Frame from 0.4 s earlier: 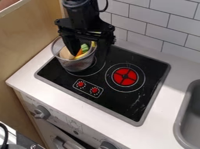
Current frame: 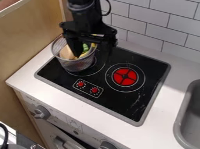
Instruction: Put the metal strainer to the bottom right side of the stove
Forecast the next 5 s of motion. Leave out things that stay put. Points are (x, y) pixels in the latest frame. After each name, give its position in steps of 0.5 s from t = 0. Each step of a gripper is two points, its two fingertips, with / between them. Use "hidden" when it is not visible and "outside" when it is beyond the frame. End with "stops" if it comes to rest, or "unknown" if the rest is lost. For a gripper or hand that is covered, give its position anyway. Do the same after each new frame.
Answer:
metal mesh strainer: (74, 52) (74, 52) (74, 52) (74, 52) (71, 50) (70, 50) stops
beige toy potato: (68, 52) (68, 52) (68, 52) (68, 52) (66, 50) (64, 50) (64, 50) (64, 50) (64, 50) (63, 50) (62, 49)
orange toy carrot: (79, 51) (79, 51) (79, 51) (78, 50) (76, 49) (74, 49) (74, 49) (74, 49) (74, 49) (72, 51) (71, 52)
yellow toy banana: (85, 54) (85, 54) (85, 54) (84, 53) (81, 53) (79, 52) (79, 52) (79, 52) (79, 52) (78, 53) (78, 54)
black robot gripper: (78, 57)/(103, 63) (82, 56)/(105, 63) (85, 55)/(107, 63) (88, 55)/(108, 64) (88, 59)/(106, 70) (85, 56)/(104, 67) (84, 52)/(104, 62) (77, 46)/(96, 57) (76, 49)/(94, 59) (78, 55)/(95, 65) (79, 59)/(96, 69)

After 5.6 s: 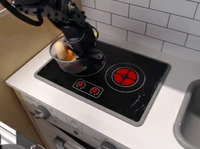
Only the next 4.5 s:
metal mesh strainer: (72, 53) (71, 54) (67, 53) (60, 49) (62, 55) (70, 67) (78, 80) (83, 83) (86, 85) (87, 88)
beige toy potato: (62, 52) (63, 51) (60, 49) (53, 43) (57, 52) (66, 71) (75, 89) (80, 92) (82, 91) (84, 99)
orange toy carrot: (71, 54) (73, 51) (72, 49) (66, 46) (68, 51) (74, 65) (80, 78) (84, 81) (88, 83) (85, 85)
yellow toy banana: (79, 57) (78, 56) (75, 55) (68, 53) (72, 59) (81, 73) (90, 87) (93, 90) (95, 91) (93, 93)
black robot gripper: (82, 61)/(88, 66) (85, 58)/(90, 62) (84, 57)/(89, 61) (80, 55)/(85, 60) (84, 62)/(90, 66) (92, 76)/(99, 80) (101, 91)/(108, 95) (104, 91)/(111, 95) (104, 88)/(111, 92) (98, 86)/(120, 91)

